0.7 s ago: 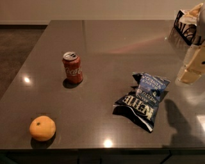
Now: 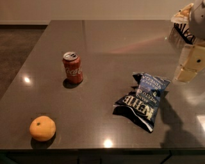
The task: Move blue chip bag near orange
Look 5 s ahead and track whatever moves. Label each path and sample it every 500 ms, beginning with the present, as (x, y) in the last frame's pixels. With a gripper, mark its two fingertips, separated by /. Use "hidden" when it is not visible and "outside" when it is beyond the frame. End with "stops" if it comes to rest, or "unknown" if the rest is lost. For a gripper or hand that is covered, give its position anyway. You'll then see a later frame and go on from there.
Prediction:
blue chip bag: (144, 99) (144, 99) (144, 99) (144, 99) (144, 100) (144, 101) (142, 100) (136, 96) (121, 94) (106, 97) (93, 103)
robot gripper: (171, 20)/(174, 82) (159, 35)/(174, 90) (147, 49)/(175, 98) (143, 59)/(174, 103) (140, 68)/(165, 103) (136, 78)/(156, 103) (136, 82)/(148, 99) (134, 82)/(139, 93) (122, 80)/(126, 90) (107, 82)/(112, 92) (94, 87)/(100, 98)

